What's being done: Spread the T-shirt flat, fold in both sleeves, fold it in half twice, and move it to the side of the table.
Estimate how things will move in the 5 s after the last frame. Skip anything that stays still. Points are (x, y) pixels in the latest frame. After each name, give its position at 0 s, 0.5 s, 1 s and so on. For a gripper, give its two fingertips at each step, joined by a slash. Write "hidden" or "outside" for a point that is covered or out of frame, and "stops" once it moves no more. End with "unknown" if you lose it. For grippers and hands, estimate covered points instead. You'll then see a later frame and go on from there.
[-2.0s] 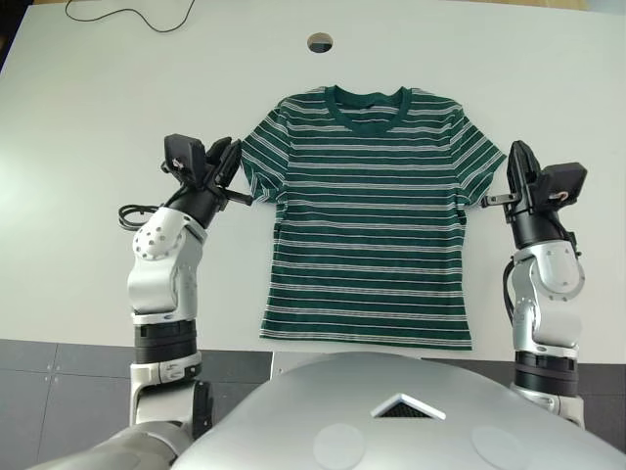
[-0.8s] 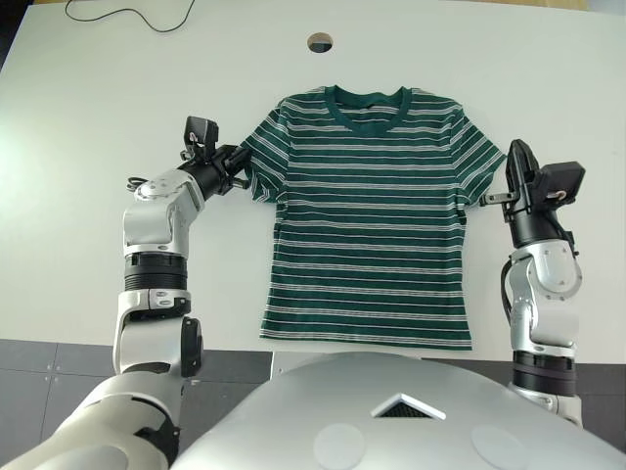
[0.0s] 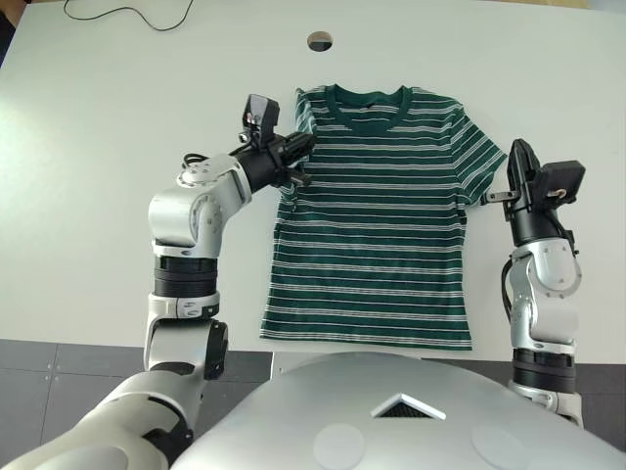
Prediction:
left gripper: (312, 135)/(316, 138) (351, 158)/(355, 162) (345, 124)/(367, 132) (340, 104)/(362, 111) (334, 83)/(358, 89) (329, 78)/(352, 83) (324, 83)/(345, 87) (297, 91)/(323, 102) (262, 164)/(270, 197) (246, 259)/(240, 285) (282, 279)/(273, 304)
right gripper: (521, 139)/(515, 140) (527, 130)/(520, 131) (529, 140)/(501, 143) (514, 144)/(495, 147) (498, 148)/(489, 152) (456, 154)/(451, 158) (395, 162)/(391, 165) (390, 159)/(373, 180) (454, 206)/(446, 249) (469, 261)/(475, 293) (451, 290)/(462, 315)

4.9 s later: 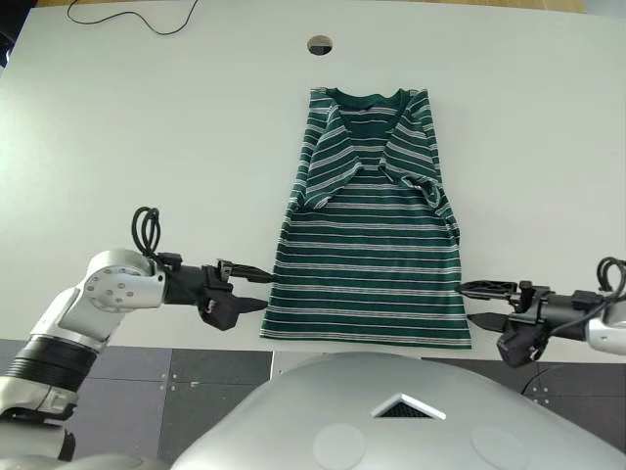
green striped T-shirt: (367, 226) (369, 226) (371, 226) (365, 216) (363, 187) (363, 160) (361, 158) (359, 156) (359, 156) (361, 159) (372, 189)
left gripper: (279, 279)/(269, 305) (295, 280)/(291, 300) (305, 293)/(304, 297) (302, 254)/(301, 259) (290, 181)/(290, 187) (274, 121)/(276, 126) (263, 114)/(268, 118) (251, 107)/(260, 110) (325, 145)/(329, 149) (353, 184)/(355, 189) (332, 212)/(333, 216)
right gripper: (455, 288)/(467, 316) (433, 298)/(443, 311) (435, 305)/(437, 309) (439, 267)/(439, 274) (441, 181)/(440, 187) (446, 103)/(441, 109) (455, 87)/(442, 95) (464, 70)/(443, 81) (438, 108)/(431, 114) (417, 136)/(416, 141) (421, 199)/(420, 204)

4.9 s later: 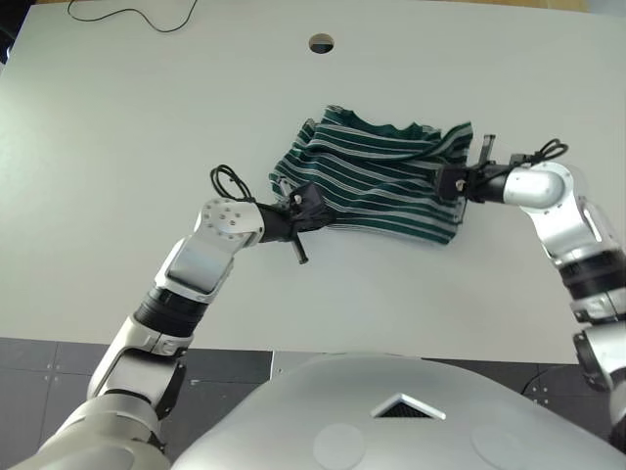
green striped T-shirt: (373, 177) (368, 238) (370, 238) (372, 234) (376, 233) (378, 234) (378, 234) (378, 235) (377, 242) stops
left gripper: (335, 212)/(335, 216) (320, 211)/(321, 214) (328, 196)/(329, 200) (343, 213)/(344, 217) (350, 223)/(351, 227) (321, 207)/(322, 222) (294, 215)/(288, 235) (323, 234)/(314, 255) (341, 251)/(329, 272) (339, 270)/(332, 281) (332, 271)/(330, 275)
right gripper: (433, 177)/(432, 182) (372, 288)/(372, 293) (368, 246)/(368, 251) (376, 223)/(376, 227) (439, 210)/(439, 214) (451, 220)/(454, 232) (449, 234)/(461, 259) (417, 238)/(438, 267) (401, 265)/(420, 281) (401, 282)/(410, 288) (408, 276)/(409, 278)

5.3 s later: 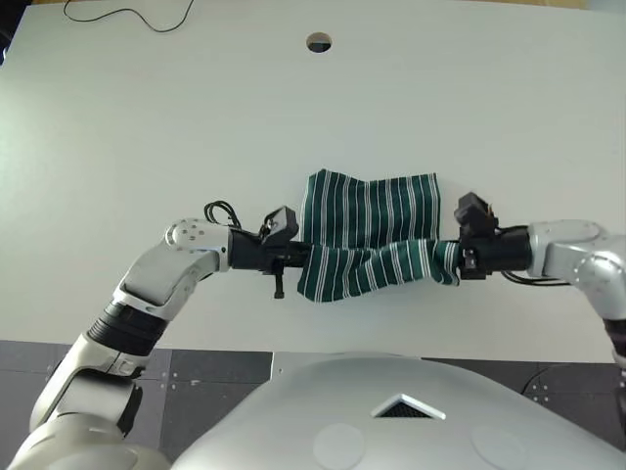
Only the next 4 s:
green striped T-shirt: (374, 233) (373, 209) (374, 203) (375, 194) (376, 187) (376, 187) (416, 192) (494, 198) (524, 196)
left gripper: (327, 254)/(327, 258) (337, 217)/(337, 220) (325, 198)/(328, 196) (316, 184)/(321, 179) (295, 145)/(300, 141) (271, 101)/(278, 98) (272, 100)/(280, 96) (267, 97)/(274, 93) (261, 91)/(268, 87)
right gripper: (416, 256)/(416, 259) (402, 203)/(403, 200) (406, 199)/(404, 195) (429, 164)/(430, 164) (412, 145)/(414, 150) (362, 172)/(359, 178) (408, 189)/(407, 194) (490, 192)/(488, 198) (517, 187)/(515, 195)

